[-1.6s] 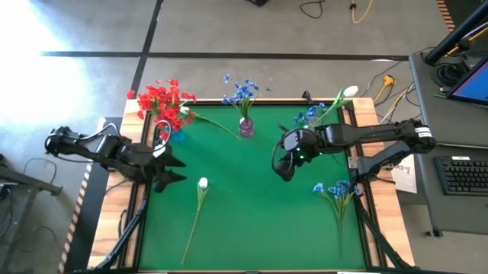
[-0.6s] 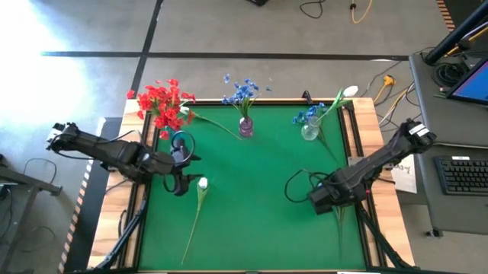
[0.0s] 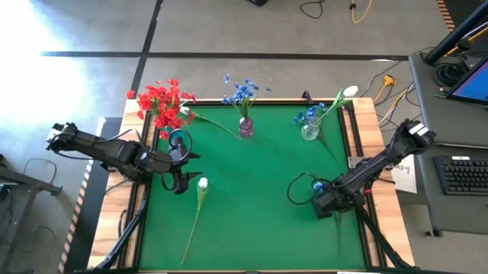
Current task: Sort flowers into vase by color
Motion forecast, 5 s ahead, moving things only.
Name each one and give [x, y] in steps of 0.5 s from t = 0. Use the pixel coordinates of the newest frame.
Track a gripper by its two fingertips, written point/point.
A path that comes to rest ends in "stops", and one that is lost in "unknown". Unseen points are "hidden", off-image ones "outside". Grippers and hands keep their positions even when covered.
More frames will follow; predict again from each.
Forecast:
blue flower bunch: [338, 202] [323, 199] [297, 188] [268, 156] [263, 116] [259, 94] stops
robot's left gripper: [200, 158]/[202, 173] [202, 159]/[204, 174] [201, 154]/[205, 169] [201, 152]/[205, 167] [201, 151]/[205, 165] [200, 147]/[205, 161] stops
robot's right gripper: [330, 217]/[344, 212] [325, 211]/[329, 209] [305, 205]/[306, 205] [258, 168]/[258, 168] [259, 99]/[260, 99] [254, 98]/[254, 97] stops

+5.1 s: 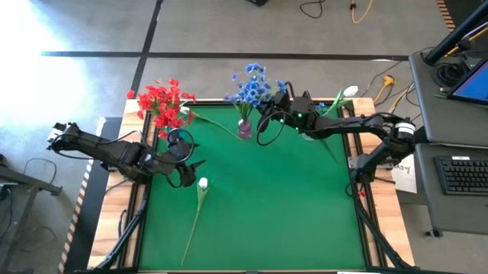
robot's left gripper: [200, 146]/[205, 160] [200, 146]/[205, 160] [200, 146]/[205, 160] [200, 147]/[205, 161] [200, 147]/[205, 161] [200, 147]/[205, 161] [210, 150]/[214, 165] [229, 146]/[234, 161] [237, 135]/[246, 147] [235, 130]/[245, 140] [239, 129]/[250, 138]

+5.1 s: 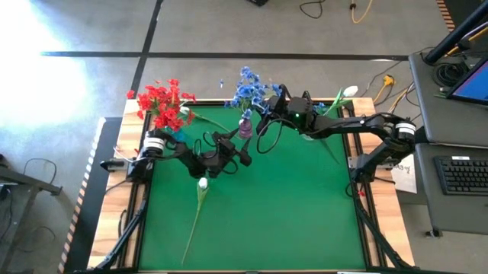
blue flower bunch: [252, 97] [252, 97] [252, 97] [252, 97] [252, 97] [252, 97] [251, 98] [250, 101] [248, 104] stops
robot's left gripper: [240, 128]/[251, 136] [230, 123]/[246, 128] [240, 124]/[254, 132] [239, 120]/[253, 128] [241, 118]/[254, 126] stops
robot's right gripper: [250, 103]/[250, 102] [250, 103]/[250, 103] [250, 103]/[250, 103] [250, 103]/[250, 103] [250, 103]/[250, 103] [250, 103]/[250, 103] [250, 103]/[250, 103] [250, 104]/[250, 103] [246, 111]/[246, 111] stops

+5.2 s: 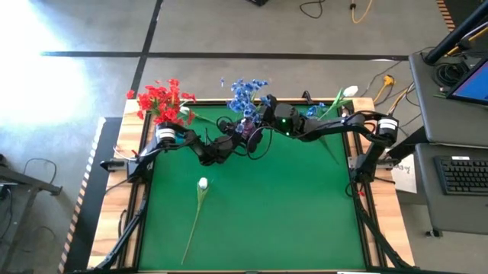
robot's left gripper: [244, 119]/[254, 126] [244, 119]/[254, 126] [243, 119]/[255, 127] [242, 120]/[256, 129] [243, 122]/[256, 132] [238, 122]/[252, 132] [235, 125]/[248, 136] [244, 146]/[251, 163] [220, 163]/[229, 177] [201, 176]/[213, 189] [193, 189]/[206, 201]
robot's right gripper: [245, 114]/[245, 113] [244, 116]/[246, 111] [243, 117]/[246, 110] [244, 116]/[247, 109] [245, 117]/[249, 108] [246, 120]/[252, 109] [253, 121]/[260, 110] [265, 125]/[272, 114] [267, 128]/[274, 117] [267, 129]/[273, 118] [266, 136]/[272, 124]

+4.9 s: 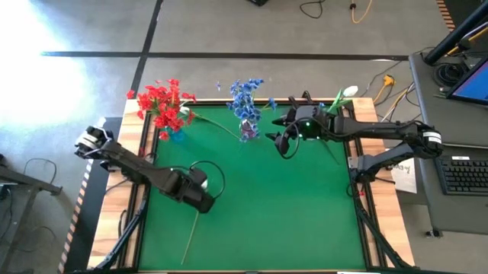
white tulip: [197, 209] [197, 209] [197, 209] [202, 205] [207, 202] [223, 192] [233, 186] [238, 183] [247, 181] [257, 172] [272, 156]
robot's left gripper: [194, 186]/[207, 198] [190, 196]/[203, 209] [195, 204]/[205, 213] [198, 211]/[199, 212] [207, 205]/[207, 205] [228, 185]/[228, 185] [237, 185]/[237, 185] [244, 182]/[244, 182] [249, 181]/[249, 181] [252, 180]/[252, 180] [251, 177]/[253, 183]
robot's right gripper: [266, 134]/[272, 123] [270, 141]/[276, 130] [270, 143]/[277, 132] [271, 145]/[276, 133] [273, 147]/[277, 134] [274, 166]/[276, 150] [272, 184]/[271, 165] [252, 191]/[251, 172] [247, 190]/[247, 173] [247, 182]/[247, 179] [248, 179]/[248, 178]

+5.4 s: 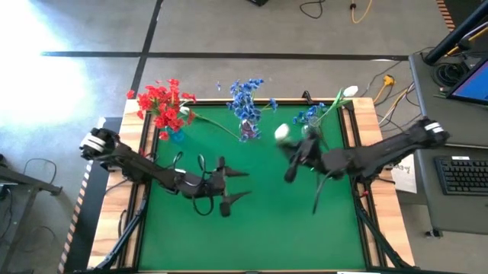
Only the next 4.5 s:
white tulip: [284, 142] [321, 97] [326, 92] [327, 91] [326, 94] [322, 100] [308, 105] stops
robot's left gripper: [249, 175]/[251, 190] [234, 183]/[232, 198] [231, 176]/[230, 190] [230, 171]/[231, 185] [231, 171]/[232, 185] [230, 171]/[232, 185] [230, 171]/[231, 185] [230, 171]/[231, 185] [227, 179]/[226, 192] [221, 183]/[220, 197]
robot's right gripper: [276, 143]/[276, 143] [314, 97]/[314, 97] [321, 89]/[321, 89] [324, 88]/[324, 88] [325, 91]/[325, 91] [318, 95]/[325, 93] [314, 100]/[324, 97] [314, 108]/[323, 104] [303, 144]/[307, 138] [330, 161]/[338, 157]

